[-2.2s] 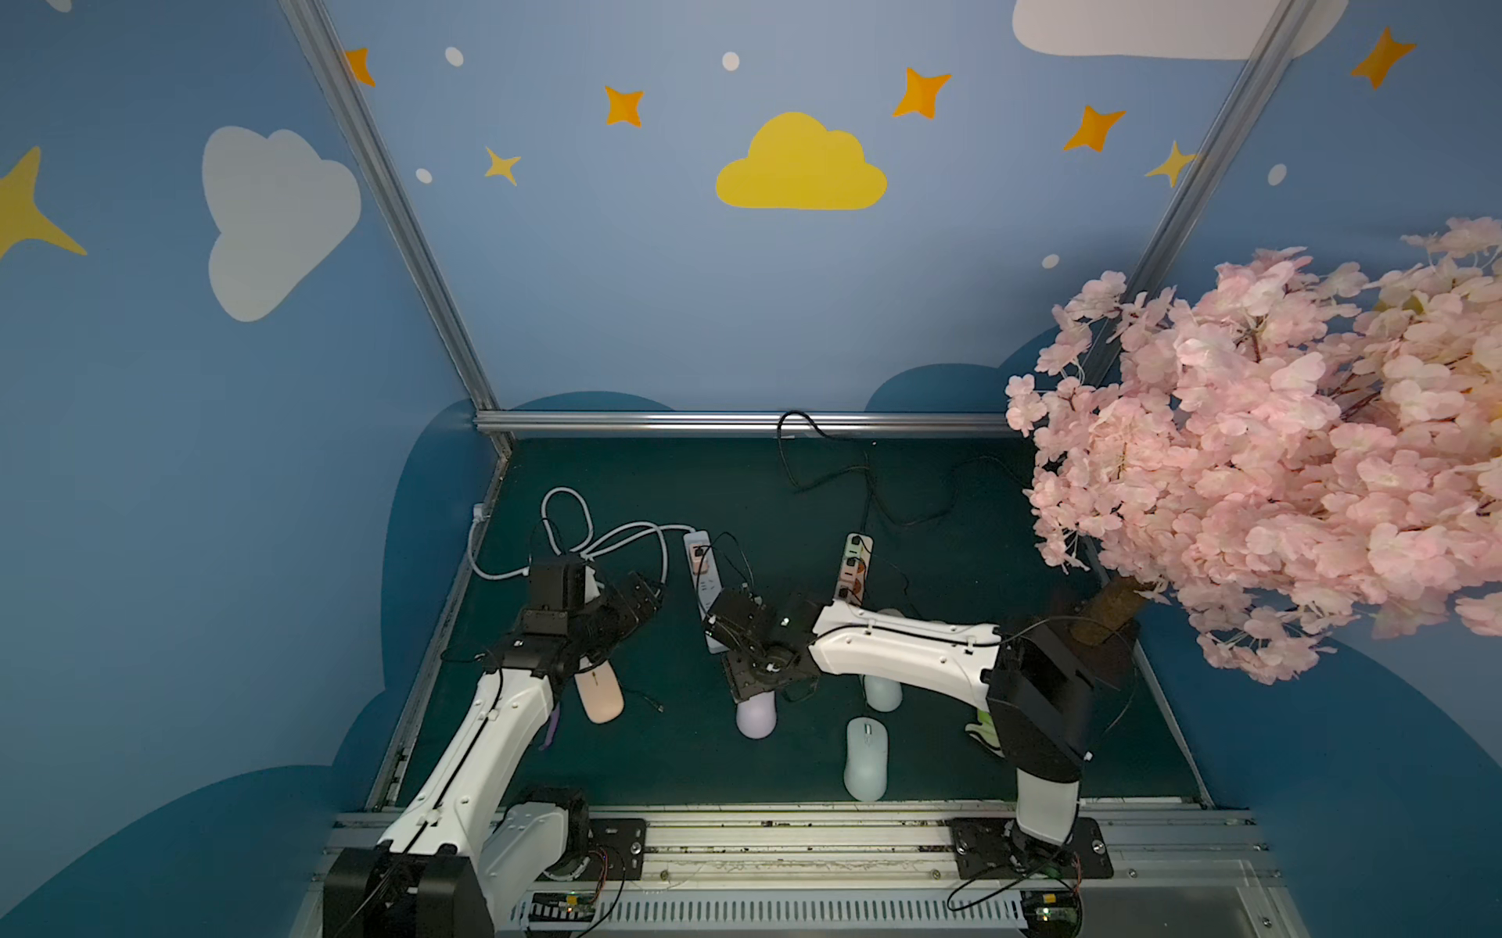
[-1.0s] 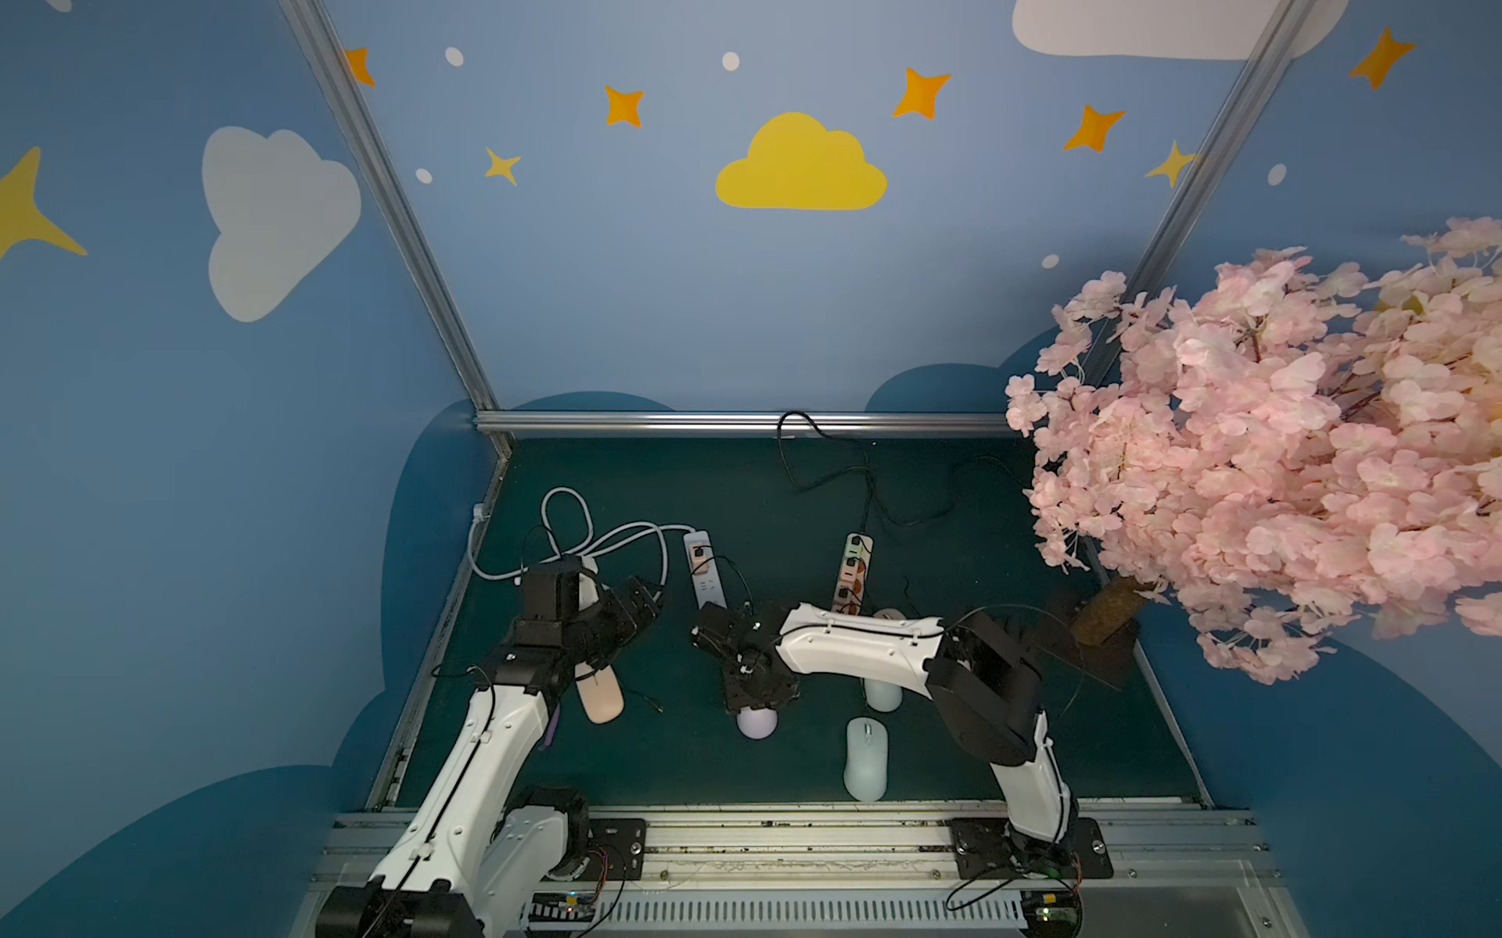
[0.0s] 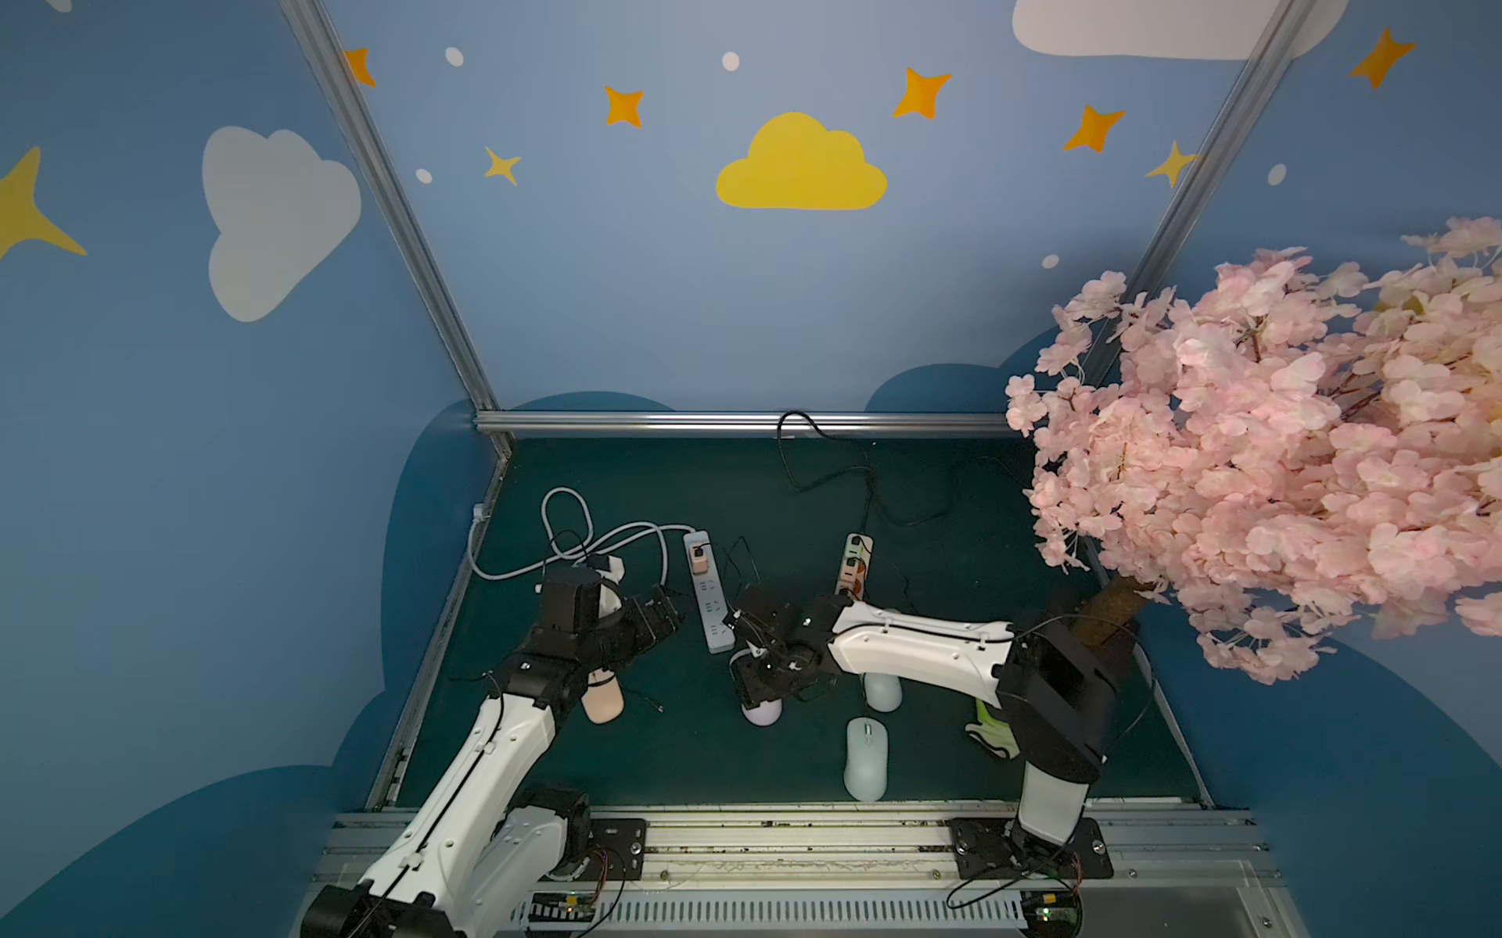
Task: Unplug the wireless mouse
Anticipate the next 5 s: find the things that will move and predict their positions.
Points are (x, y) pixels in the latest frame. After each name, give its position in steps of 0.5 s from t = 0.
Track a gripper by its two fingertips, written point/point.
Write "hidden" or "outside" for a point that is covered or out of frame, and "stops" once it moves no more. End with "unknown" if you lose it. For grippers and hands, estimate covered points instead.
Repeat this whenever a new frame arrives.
purple wireless mouse: (756, 687) (758, 658) (756, 652) (758, 650) (758, 652) (758, 652) (758, 657) (765, 672) (780, 668) (786, 652) (732, 667)
left gripper: (671, 596)/(681, 621) (704, 596)/(710, 617) (721, 594)/(725, 616) (721, 587)/(725, 610) (721, 586)/(725, 608) (718, 586)/(723, 607) (718, 588)/(723, 609) (714, 580)/(719, 600) (728, 578)/(731, 596) (744, 591)/(745, 606) (653, 572)/(661, 592)
right gripper: (739, 696)/(779, 689) (745, 667)/(776, 653) (742, 661)/(775, 647) (744, 659)/(777, 645) (746, 659)/(777, 645) (746, 659)/(777, 645) (745, 666)/(777, 651) (752, 681)/(784, 666) (767, 677)/(798, 663) (770, 661)/(805, 647) (718, 674)/(751, 662)

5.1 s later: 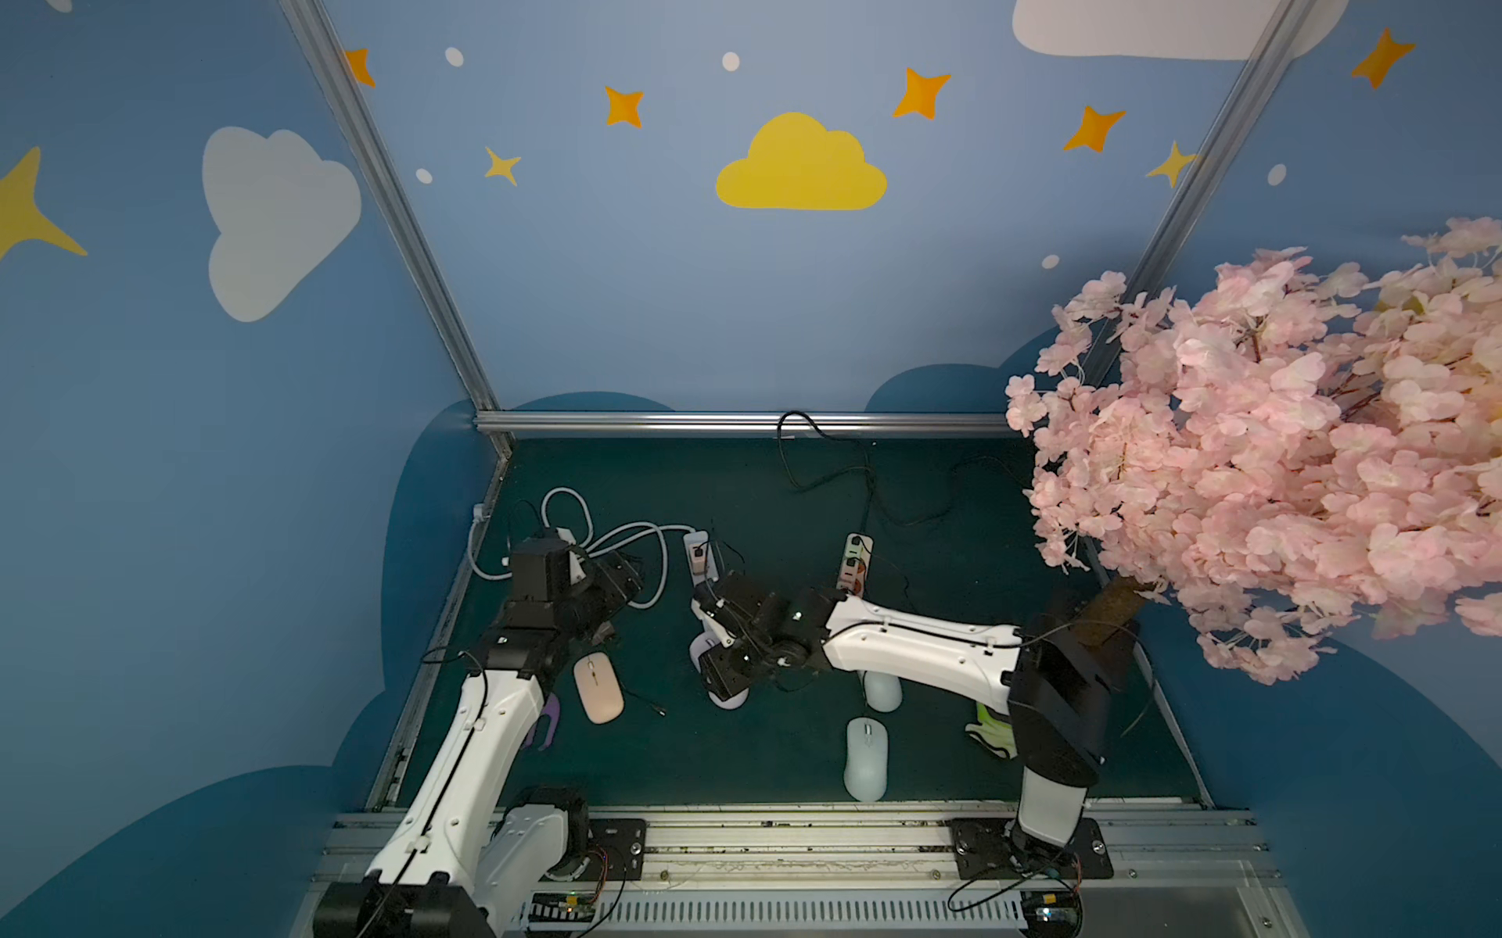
purple wireless mouse: (718, 671) (697, 678) (697, 694) stops
left gripper: (629, 567)/(638, 589) (582, 577)/(594, 598) (573, 589)/(584, 612) (601, 583)/(612, 607) (633, 576)/(645, 601) (669, 571)/(677, 598) (701, 571)/(704, 598) (638, 578)/(647, 599) (636, 575)/(646, 596) (640, 577)/(650, 598) (672, 580)/(678, 598)
right gripper: (704, 678)/(737, 666) (676, 685)/(718, 675) (673, 699)/(718, 689) (687, 688)/(726, 691) (706, 675)/(732, 693) (728, 644)/(745, 669) (746, 594)/(761, 617) (692, 574)/(716, 584) (690, 558)/(716, 561) stops

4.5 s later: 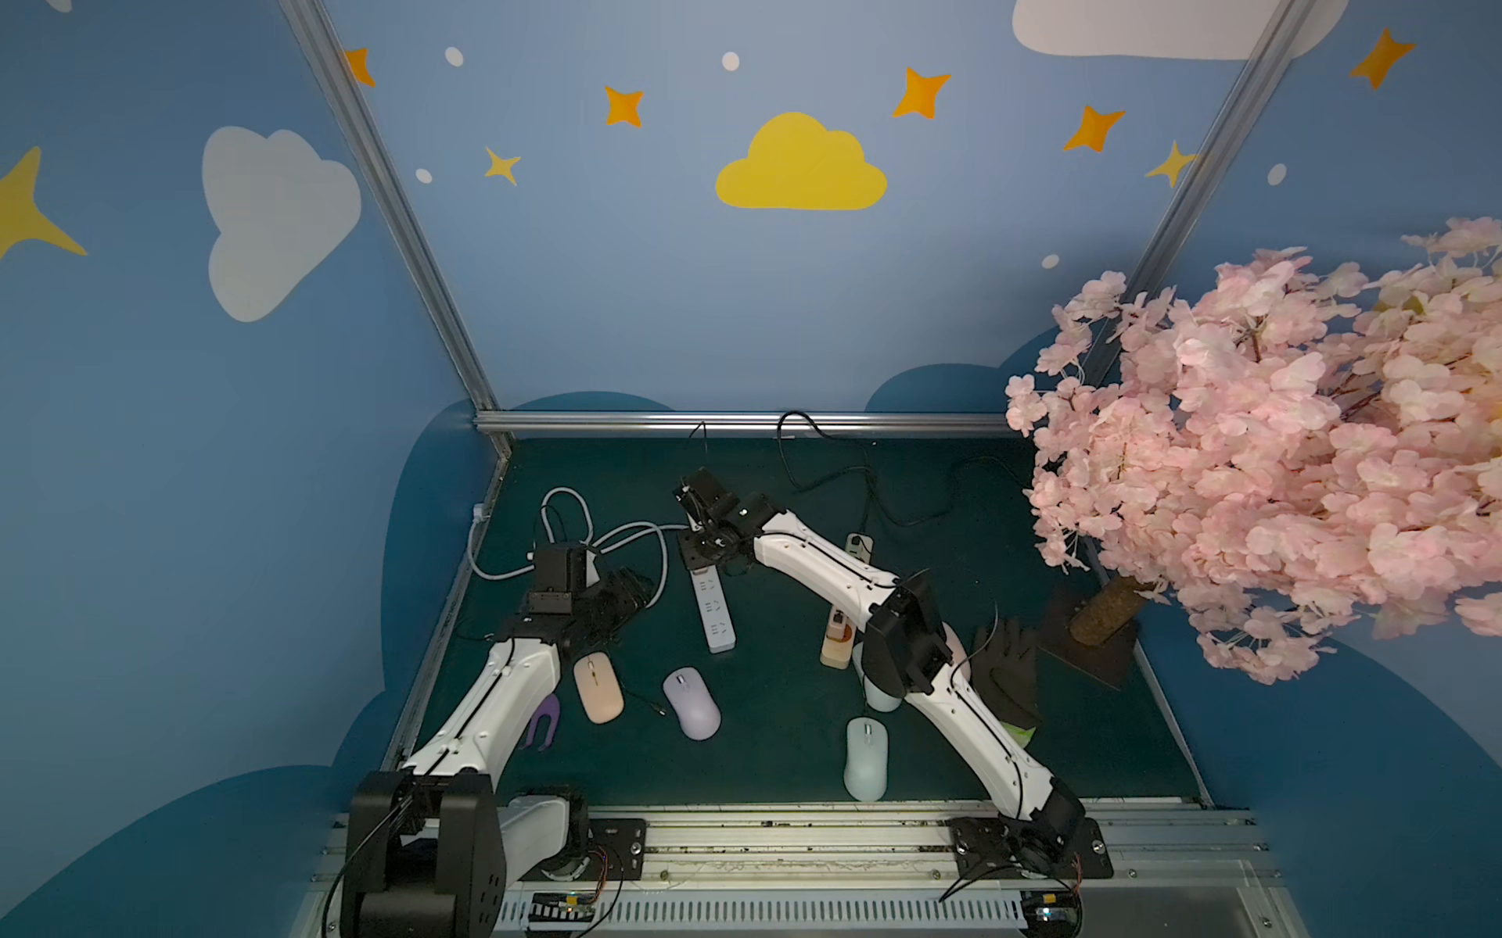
pink USB charger: (699, 556) (699, 558) (713, 560) (711, 560) (711, 560) (717, 560) (730, 558) (739, 546) (754, 530) (777, 524) (786, 514)
short black USB cable: (739, 586) (744, 586) (758, 584) (758, 584) (758, 584) (763, 582) (775, 578) stops
left gripper: (638, 577)/(648, 598) (669, 579)/(676, 598) (709, 584)/(713, 600) (721, 586)/(723, 603) (712, 585)/(714, 599) (713, 584)/(715, 598) (721, 584)/(723, 598) (720, 582)/(722, 596) (717, 572)/(719, 588) (712, 549)/(714, 571) (751, 582)/(737, 617)
right gripper: (685, 560)/(711, 563) (690, 558)/(713, 560) (709, 549)/(725, 563) (706, 549)/(723, 563) (706, 549)/(723, 563) (713, 549)/(729, 563) (725, 546)/(742, 561) (734, 535)/(750, 551) (749, 518)/(765, 535) (772, 510)/(787, 531) (784, 499)/(796, 523)

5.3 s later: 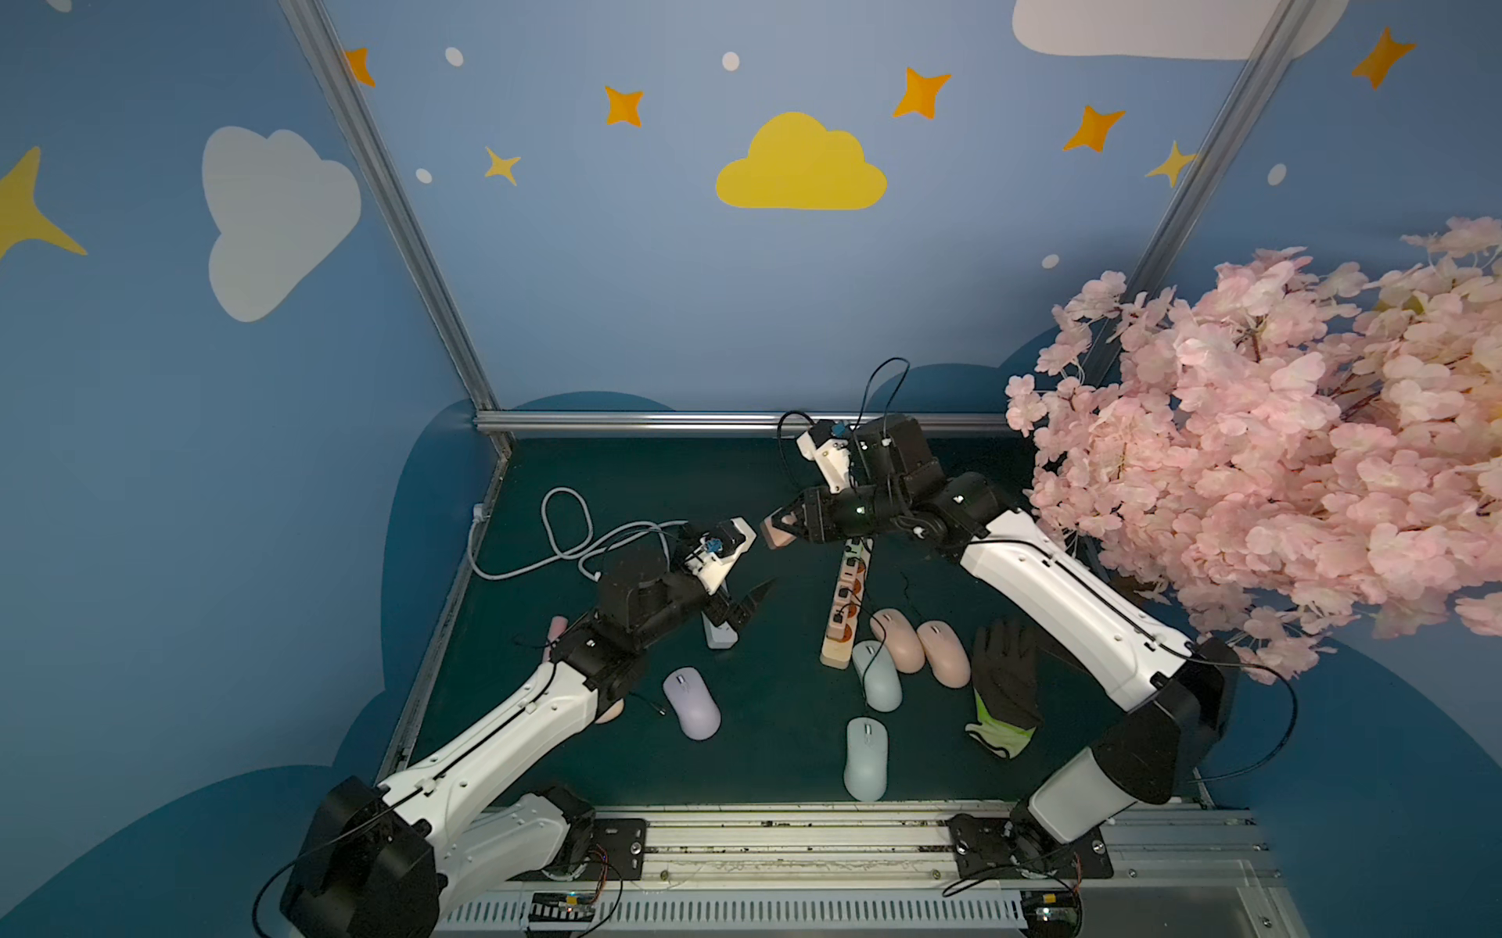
pink USB charger: (777, 532) (772, 549) (770, 555) (770, 551) (770, 546) (768, 550) (764, 561) (760, 571) (744, 574) (664, 540) (645, 546)
short black USB cable: (779, 575) (779, 575) (779, 575) (779, 575) (779, 575) (779, 575) (779, 575) (779, 575) (779, 575) (777, 579) (761, 609)
left gripper: (772, 584)/(749, 617) (769, 562)/(769, 587) (766, 551)/(777, 572) (764, 546)/(777, 566) (763, 542)/(777, 560) (761, 545)/(775, 565) (757, 555)/(770, 575) (753, 564)/(766, 585) (738, 567)/(749, 588) (664, 531)/(676, 554) (647, 538)/(655, 562)
right gripper: (772, 518)/(786, 539) (769, 535)/(783, 554) (769, 539)/(781, 559) (777, 530)/(788, 553) (790, 518)/(799, 546) (799, 513)/(808, 540) (818, 499)/(827, 526) (838, 484)/(845, 511) (847, 465)/(854, 490) (793, 507)/(803, 527) (760, 580)/(771, 593)

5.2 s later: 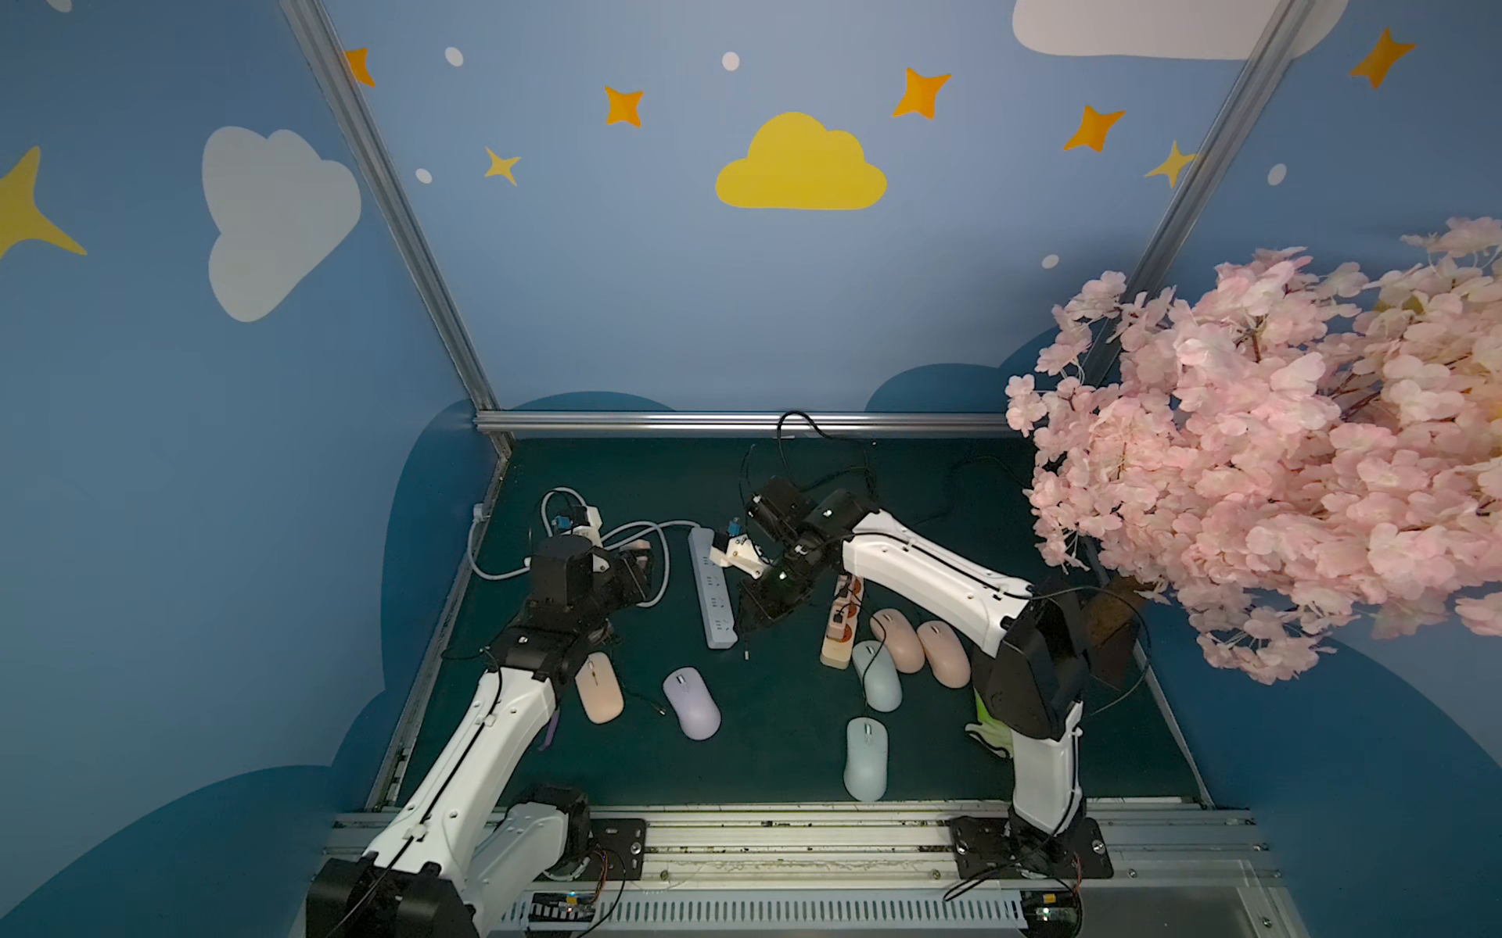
pink USB charger: (636, 549) hidden hidden hidden hidden hidden hidden hidden (671, 638) hidden hidden
short black USB cable: (753, 624) (699, 603) (681, 638) (699, 677) (707, 694) stops
left gripper: (638, 542)/(645, 565) (598, 558)/(610, 579) (589, 567)/(601, 589) (614, 581)/(624, 603) (651, 597)/(659, 620) (672, 622)/(686, 637) (665, 643)/(692, 644) (676, 621)/(696, 633) (715, 588)/(719, 621) (749, 593)/(749, 628) (757, 601)/(755, 639)
right gripper: (744, 614)/(756, 624) (688, 586)/(699, 596) (673, 624)/(685, 631) (708, 642)/(722, 653) (738, 631)/(754, 648) (769, 615)/(784, 639) (790, 602)/(805, 631) (801, 598)/(811, 632) (818, 609)/(822, 649) (834, 666)/(842, 707) (833, 748)/(882, 768)

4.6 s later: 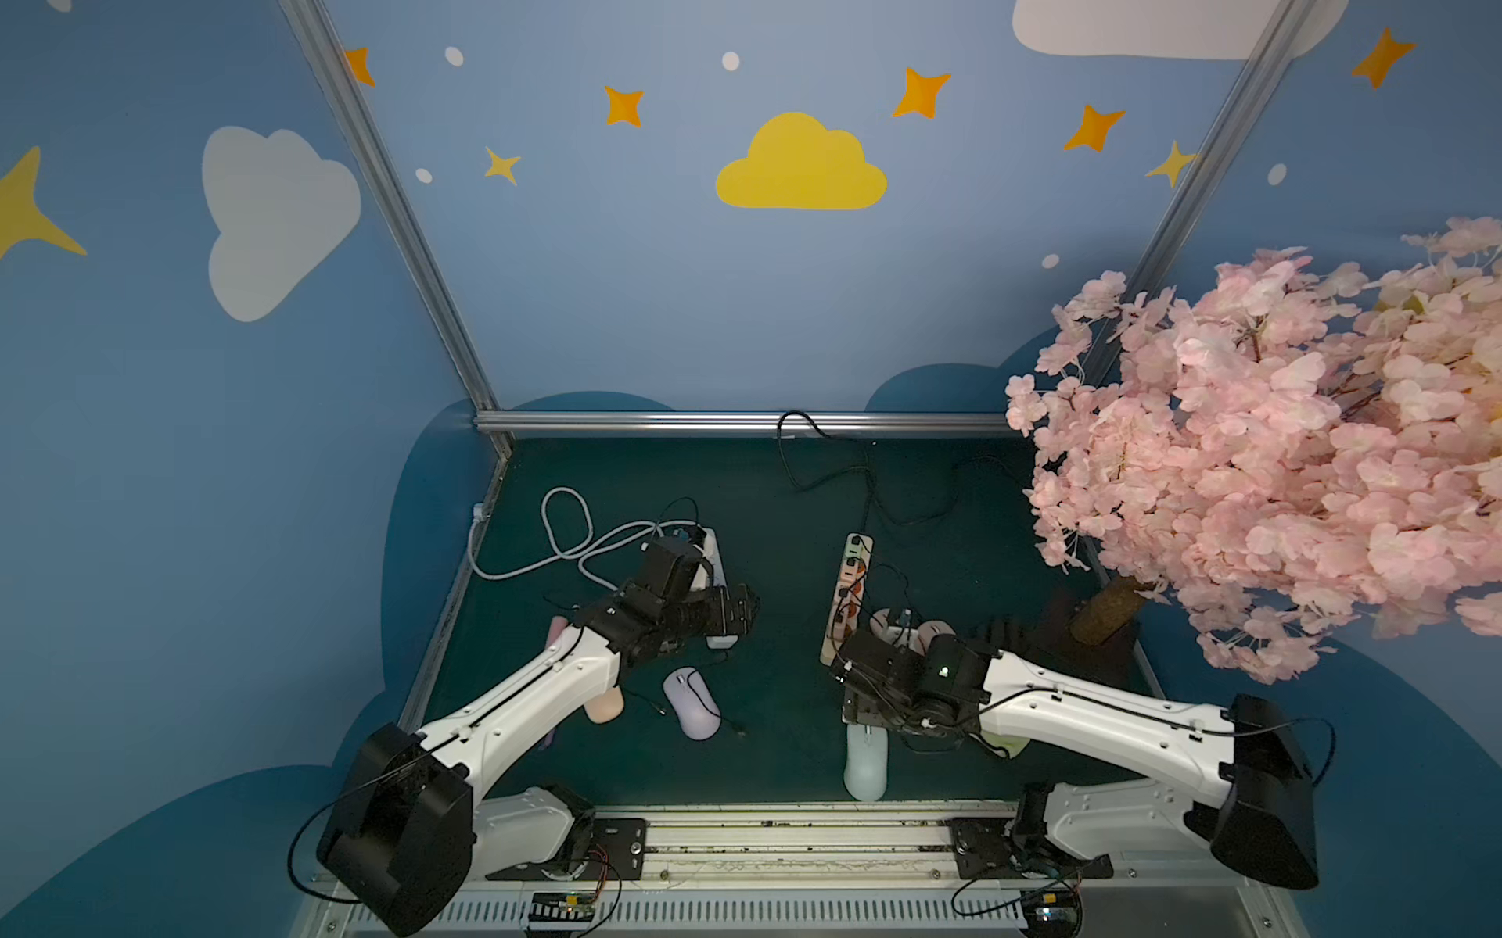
light blue wireless mouse: (866, 760) (866, 760) (867, 760) (865, 757) (860, 740) (886, 701) (889, 658) (875, 614) (850, 612) stops
left gripper: (753, 593)/(753, 628) (758, 603)/(756, 640) (756, 603)/(754, 640) (753, 604)/(750, 641) (756, 606)/(751, 643) (772, 610)/(769, 646) (791, 599)/(788, 632) (810, 577)/(807, 607) (824, 551)/(824, 579) stops
right gripper: (836, 673)/(845, 715) (833, 760)/(887, 776) (840, 764)/(892, 773) (841, 759)/(889, 766) (837, 744)/(883, 749) (866, 713)/(906, 707) (871, 676)/(908, 664) (859, 633)/(897, 621) (833, 624)/(871, 617) stops

